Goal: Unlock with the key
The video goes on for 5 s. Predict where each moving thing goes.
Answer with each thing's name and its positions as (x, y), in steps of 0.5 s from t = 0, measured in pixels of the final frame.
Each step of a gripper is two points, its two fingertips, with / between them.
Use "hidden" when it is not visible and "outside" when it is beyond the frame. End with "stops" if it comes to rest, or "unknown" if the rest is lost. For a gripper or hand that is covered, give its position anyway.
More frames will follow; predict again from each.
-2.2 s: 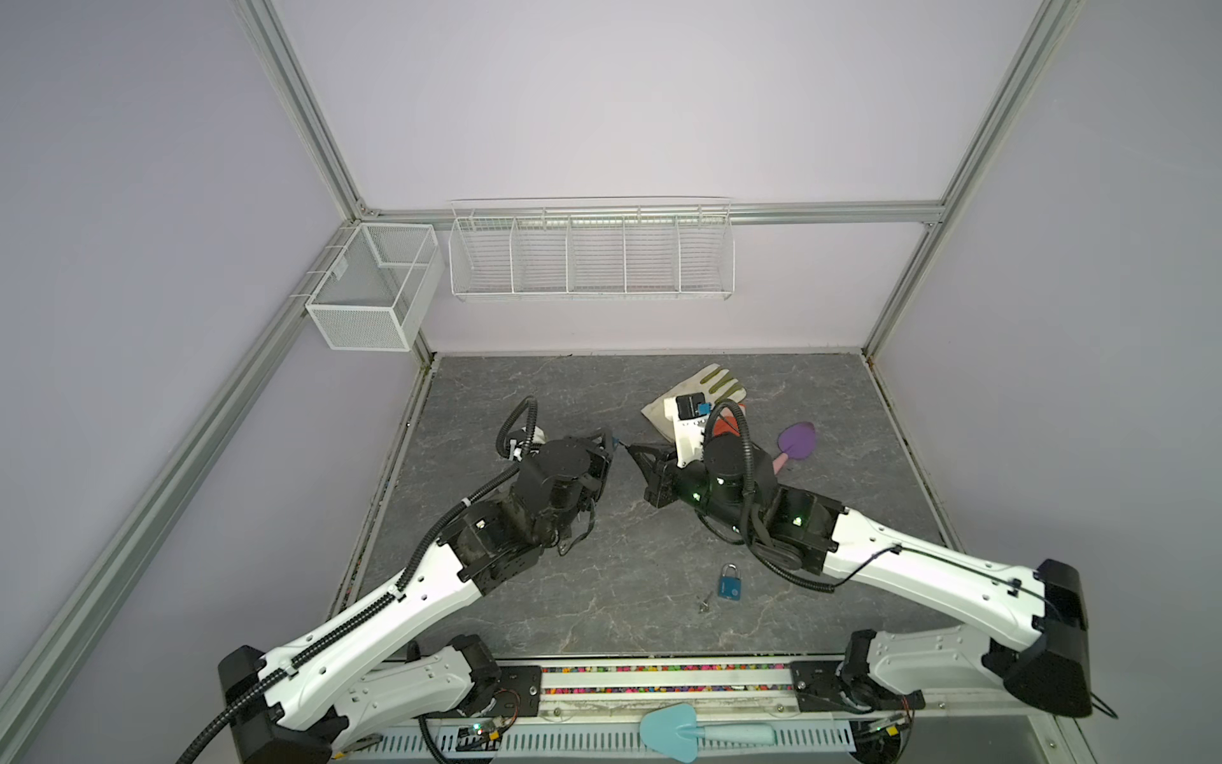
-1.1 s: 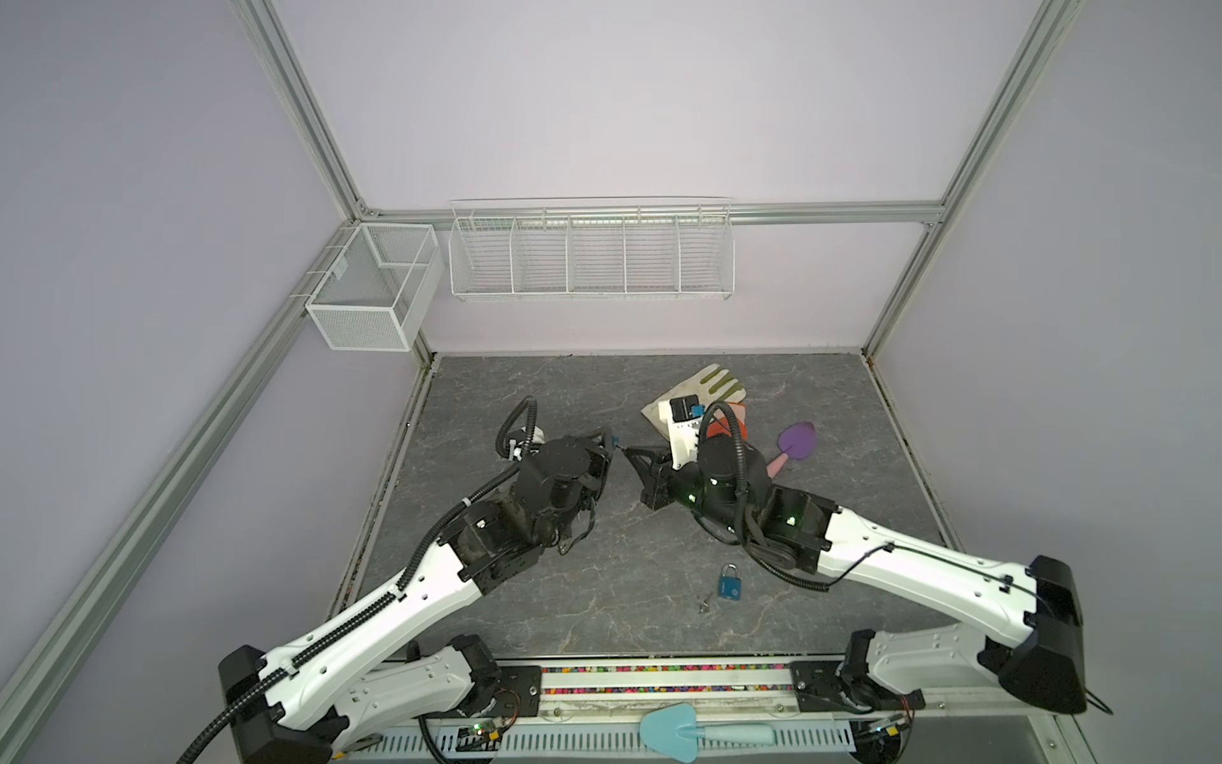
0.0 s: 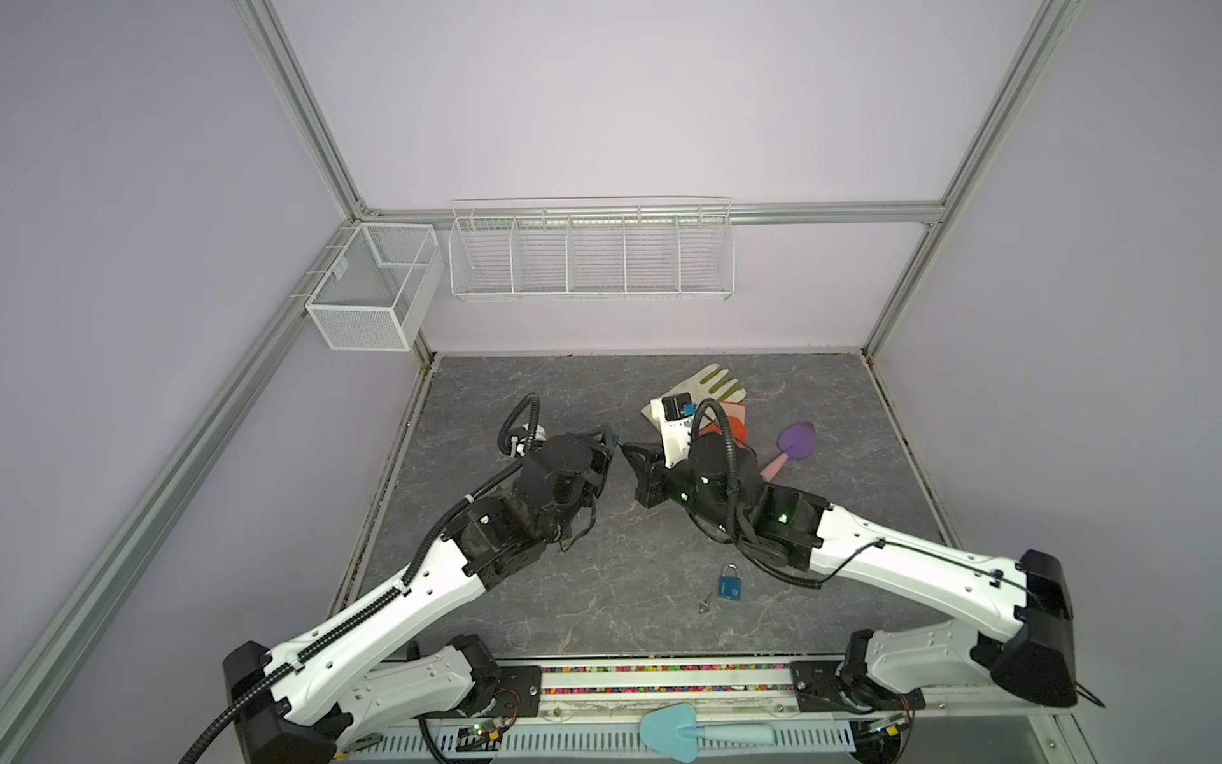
small blue padlock: (611, 439) (607, 435) (605, 434) (605, 434) (612, 429) (622, 428) (620, 458) (628, 484) stops
robot's left gripper: (606, 442)/(608, 431) (602, 440)/(605, 429) (599, 440)/(602, 429) (604, 440)/(607, 430) (609, 425)/(612, 416) (620, 427)/(625, 420) (615, 472)/(626, 473) (627, 474)/(638, 480) stops
robot's right gripper: (623, 449)/(625, 448) (616, 447)/(618, 446) (611, 446)/(613, 446) (612, 444)/(614, 443) (618, 431)/(619, 431) (630, 441)/(641, 439) (646, 440)/(686, 426) (630, 467)/(675, 453) (630, 456)/(676, 442) (646, 455)/(691, 435) (639, 465)/(682, 441)

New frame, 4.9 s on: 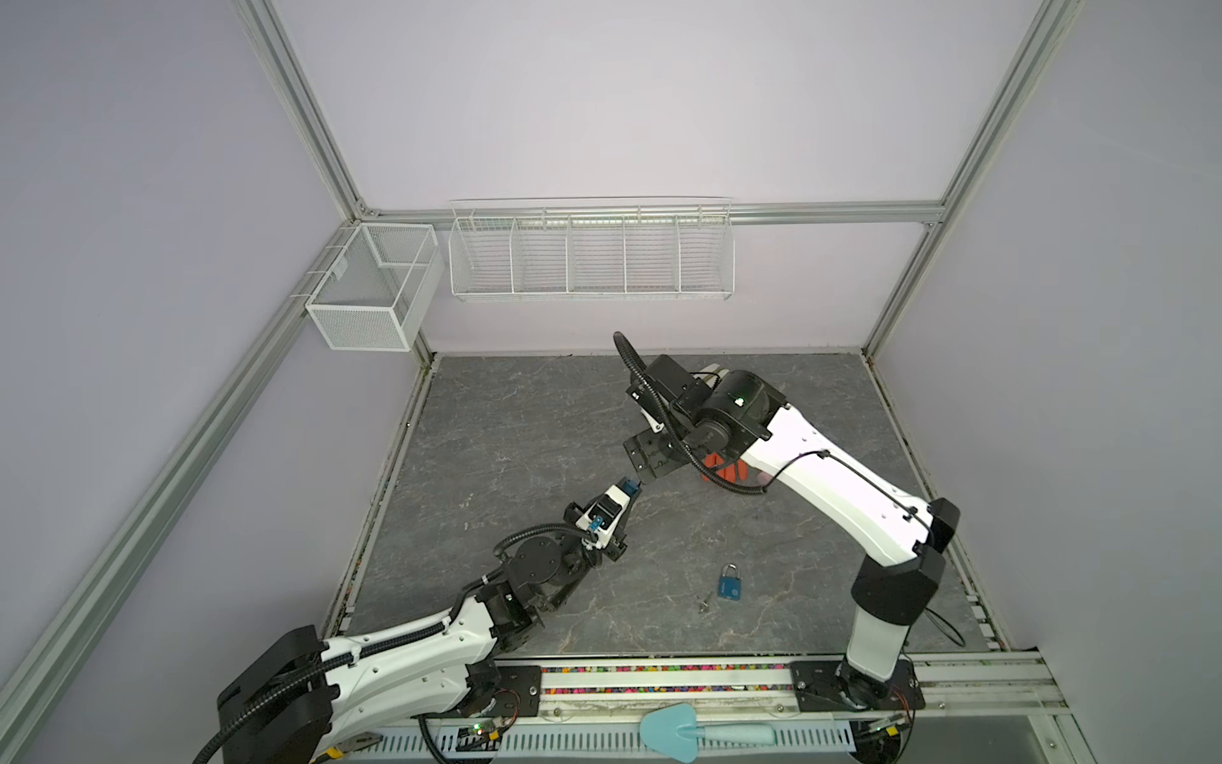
small blue padlock: (632, 483) (632, 484) (628, 493) hidden hidden (611, 539) stops
robot's left gripper: (627, 481)/(638, 490) (627, 480)/(637, 489) (614, 494)/(625, 497) (612, 530)/(622, 529) (603, 537)/(618, 534) (595, 520)/(625, 513) (588, 516)/(618, 510) stops
robot's right gripper: (638, 460)/(682, 437) (646, 469)/(689, 445) (701, 500)/(747, 483) (708, 560)/(750, 555) (699, 587)/(739, 591) (691, 607)/(717, 614) (686, 604)/(702, 610) (688, 603)/(704, 610) (693, 604)/(704, 608) (692, 606)/(709, 611) (696, 611)/(714, 617)

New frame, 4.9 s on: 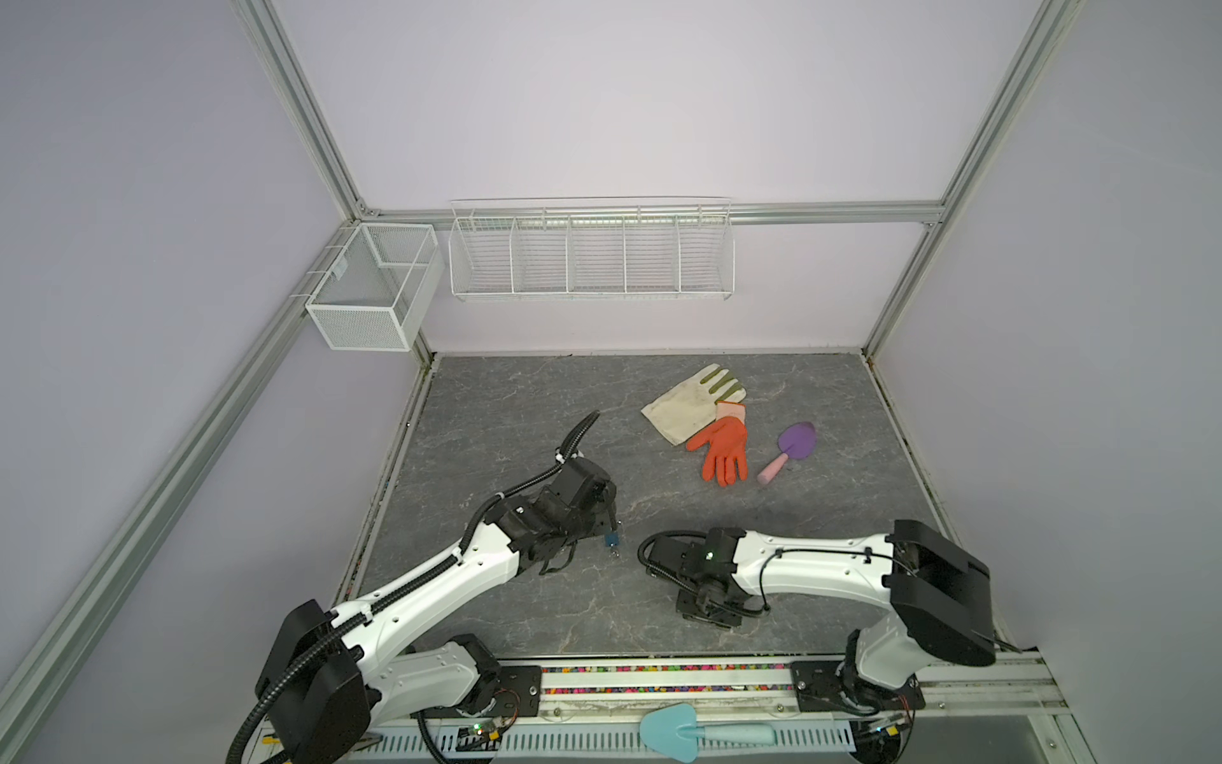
robot's left gripper: (584, 514)/(613, 507) (581, 510)/(611, 503) (578, 510)/(608, 503) (578, 510)/(608, 503) (577, 509)/(607, 502) (577, 509)/(608, 502) (593, 521)/(620, 507) (620, 537)/(634, 509) (640, 521)/(643, 488) (649, 494)/(644, 460) (649, 492)/(643, 462)
robot's right gripper: (698, 612)/(716, 618) (691, 609)/(709, 617) (700, 614)/(716, 621) (708, 616)/(720, 622) (712, 618)/(719, 622) (717, 615)/(720, 617) (712, 598)/(713, 598) (701, 582)/(702, 582) (662, 512)/(664, 512) (646, 495)/(647, 495) (639, 489)/(641, 489)

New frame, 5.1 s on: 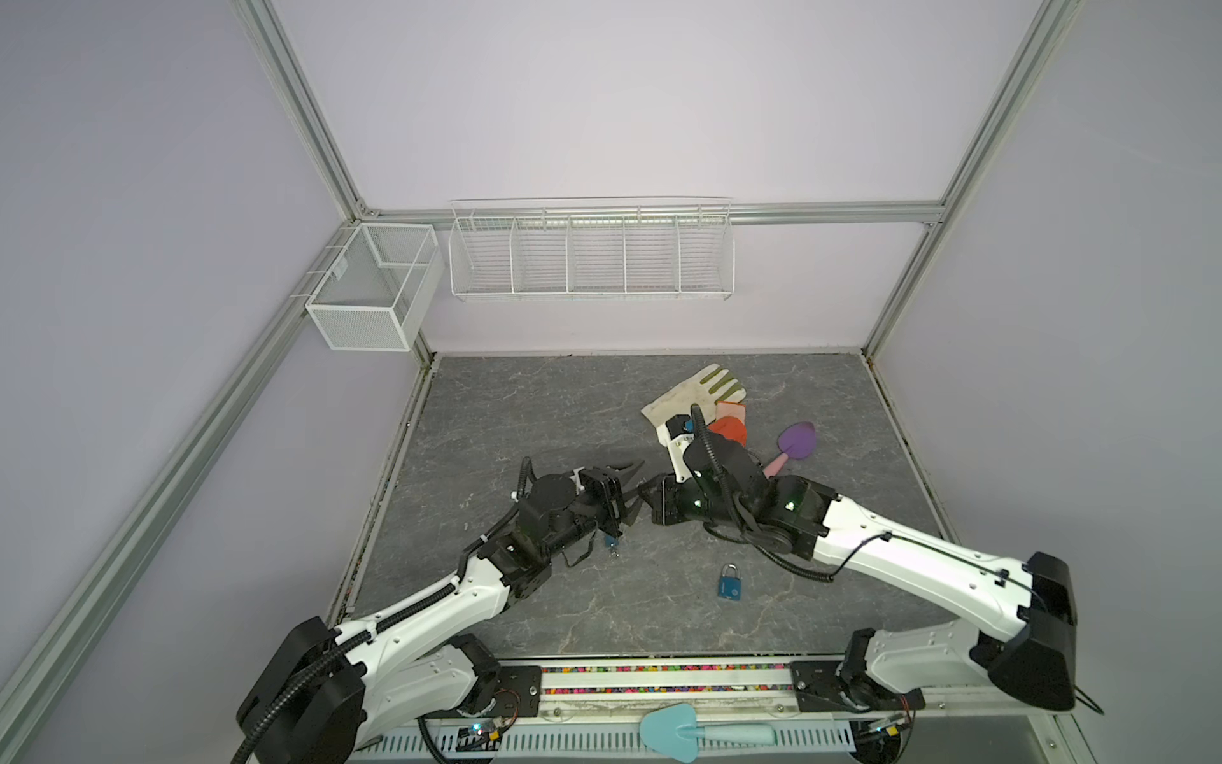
small silver key: (638, 487) (639, 487) (641, 489) (651, 479) (667, 453) (670, 441) (670, 437) (668, 434) (673, 435) (706, 463) (750, 510)
robot's left gripper: (648, 487)/(642, 462) (643, 483)/(640, 469) (638, 479)/(637, 474) (633, 460)/(633, 458) (672, 403)/(673, 402) (682, 406)/(683, 405) (680, 403)/(681, 403) (678, 402)/(679, 401) (676, 401)/(677, 401) (646, 424)/(665, 416) (698, 534)/(733, 538)
robot's right gripper: (639, 490)/(641, 490) (642, 493)/(644, 493) (644, 494)/(646, 493) (647, 496)/(666, 494) (671, 455)/(680, 458) (674, 444)/(677, 446) (671, 439)/(673, 441) (671, 435)/(672, 436) (671, 436)/(671, 436) (712, 460)/(713, 461) (768, 535)/(771, 537)

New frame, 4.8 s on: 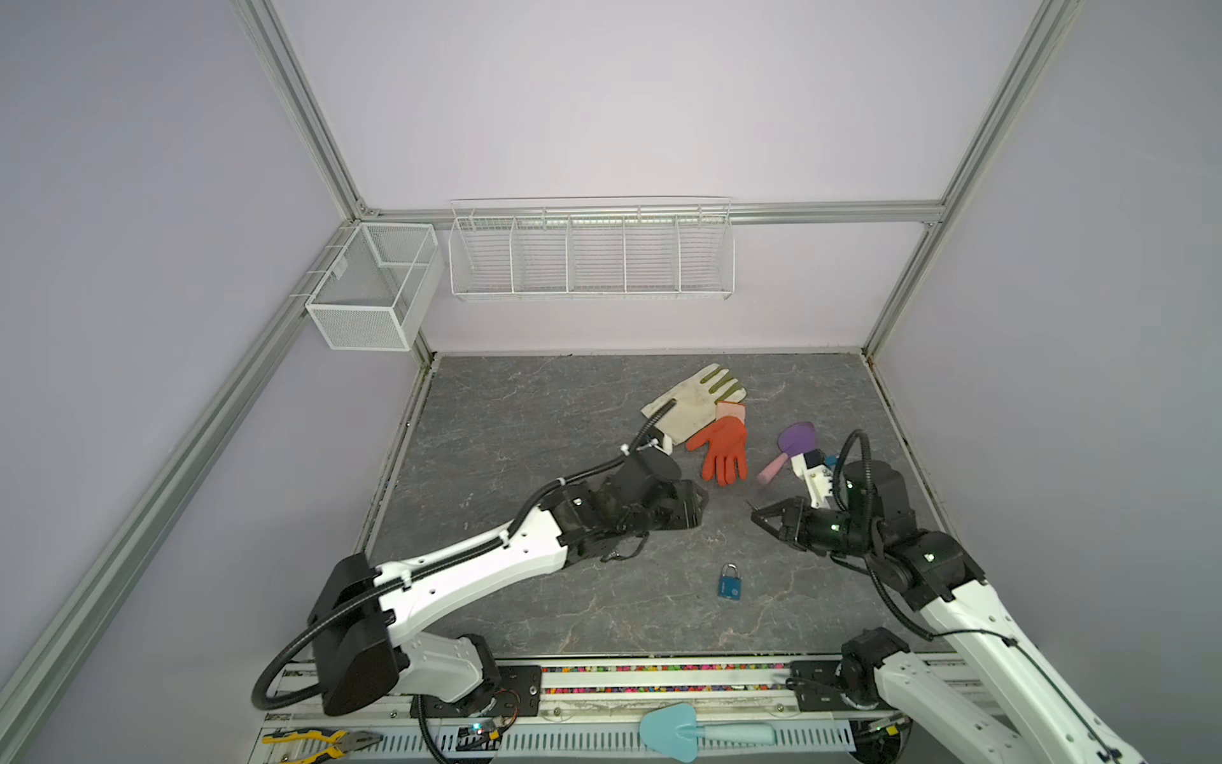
large blue padlock: (729, 583) hidden hidden hidden (701, 458) (688, 463) (687, 461) stops
small silver key: (750, 510) hidden hidden hidden (766, 523) (726, 505) (705, 484) (697, 476) stops
robot's left gripper: (675, 500)/(706, 498) (718, 573)/(753, 584) (716, 581)/(743, 590) (716, 585)/(735, 591) (684, 515)/(703, 511) (679, 478)/(689, 463) (682, 472)/(689, 454) (682, 470)/(688, 453) (681, 465)/(688, 448) (686, 464)/(695, 448) (691, 465)/(701, 450)
robot's right gripper: (752, 517)/(754, 518) (789, 549)/(792, 551) (796, 549)/(798, 551) (793, 550)/(795, 552) (780, 533)/(782, 534) (731, 511)/(734, 510) (709, 494)/(712, 493) (700, 486)/(703, 485) (697, 481)/(699, 480) (700, 480)/(703, 479) (707, 482)/(709, 480)

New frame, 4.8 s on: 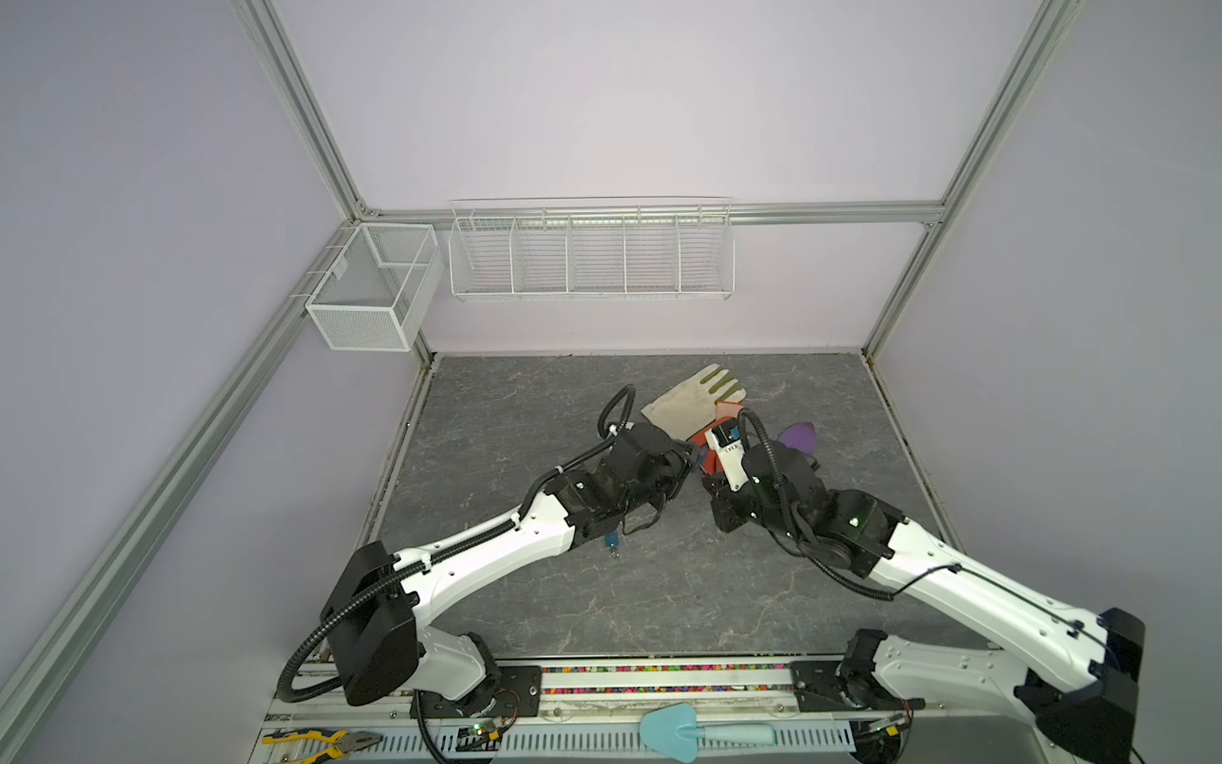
large blue padlock: (693, 455) (693, 452) (692, 448) (687, 445) (682, 443) (679, 437) (677, 435) (673, 434) (670, 429) (668, 423) (666, 416)
small silver key: (701, 472) (700, 471) (698, 468) (695, 463) (692, 461) (690, 458) (691, 457) (688, 455) (684, 450) (679, 444) (674, 437)
robot's left gripper: (689, 466)/(698, 450) (689, 464)/(700, 450) (686, 456)/(696, 442) (683, 453)/(692, 438) (677, 451)/(688, 437) (676, 447)/(690, 435) (677, 444)/(689, 432) (674, 445)/(686, 434) (672, 444)/(686, 435) (673, 433)/(685, 425) (667, 423)/(677, 419)
robot's right gripper: (703, 482)/(705, 481) (707, 481)/(709, 480) (698, 475)/(701, 474) (701, 470)/(703, 469) (694, 470)/(696, 469) (688, 472)/(690, 471) (693, 469)/(695, 468) (691, 469)/(693, 468) (681, 460)/(683, 459) (677, 452)/(679, 451) (670, 447)/(671, 446)

